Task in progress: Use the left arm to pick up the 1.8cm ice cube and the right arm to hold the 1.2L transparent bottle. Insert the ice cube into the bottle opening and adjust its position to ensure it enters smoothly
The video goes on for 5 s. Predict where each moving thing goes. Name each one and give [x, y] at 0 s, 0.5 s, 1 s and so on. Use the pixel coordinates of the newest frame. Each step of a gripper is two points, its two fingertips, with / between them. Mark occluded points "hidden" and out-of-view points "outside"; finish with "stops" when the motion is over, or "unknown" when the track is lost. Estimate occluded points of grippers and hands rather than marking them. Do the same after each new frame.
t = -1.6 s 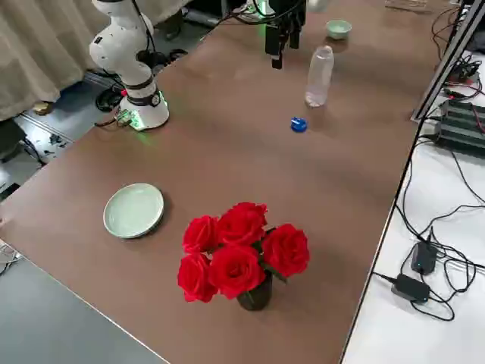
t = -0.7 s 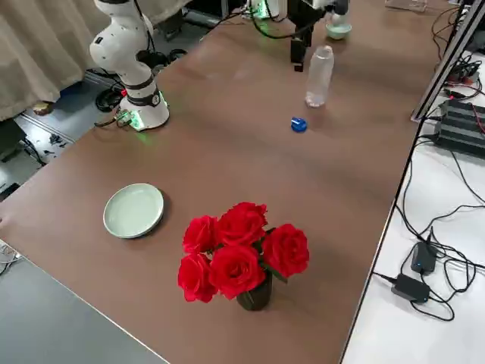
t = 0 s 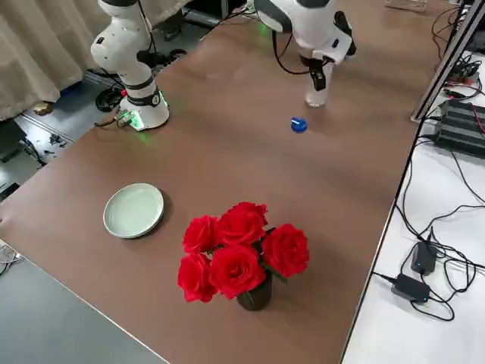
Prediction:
left gripper: [321, 89]/[314, 69] [324, 92]/[312, 75] [327, 95]/[310, 80] [330, 98]/[308, 86] [329, 94]/[307, 83] stops
right gripper: outside outside outside [346, 23]/[349, 17] [340, 26]/[345, 21] [337, 29]/[342, 24] [337, 30]/[342, 25] stops

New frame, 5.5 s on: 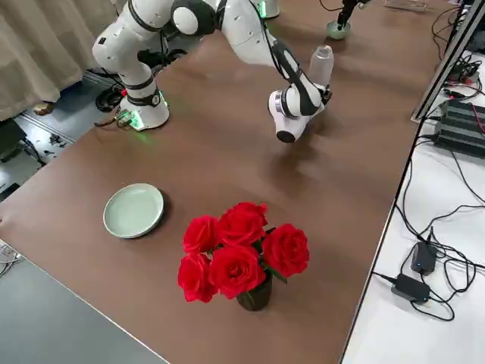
small clear ice cube: [339, 28] [344, 20] [347, 14] [349, 8] [348, 5] [339, 17] [330, 29] [327, 36] [327, 40] stops
right gripper: [339, 30]/[341, 27] [344, 22]/[346, 19] [347, 15]/[349, 12] [348, 9]/[350, 6] [348, 7]/[350, 4] [339, 19]/[341, 16] [330, 31]/[332, 27] [327, 38]/[328, 34] [327, 42]/[329, 38] [326, 42]/[327, 39] [324, 43]/[325, 39]

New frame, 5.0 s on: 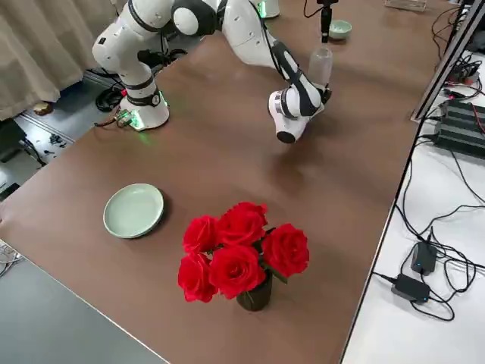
small clear ice cube: [324, 42] hidden hidden hidden hidden hidden hidden hidden hidden hidden [314, 101]
left gripper: [328, 91]/[310, 83] [328, 91]/[310, 83] [328, 91]/[310, 83] [328, 97]/[307, 87] [327, 102]/[305, 92] [327, 108]/[302, 97] [323, 105]/[304, 91] [320, 102]/[306, 84] [317, 99]/[308, 78] [291, 71]/[296, 52] [266, 43]/[283, 26]

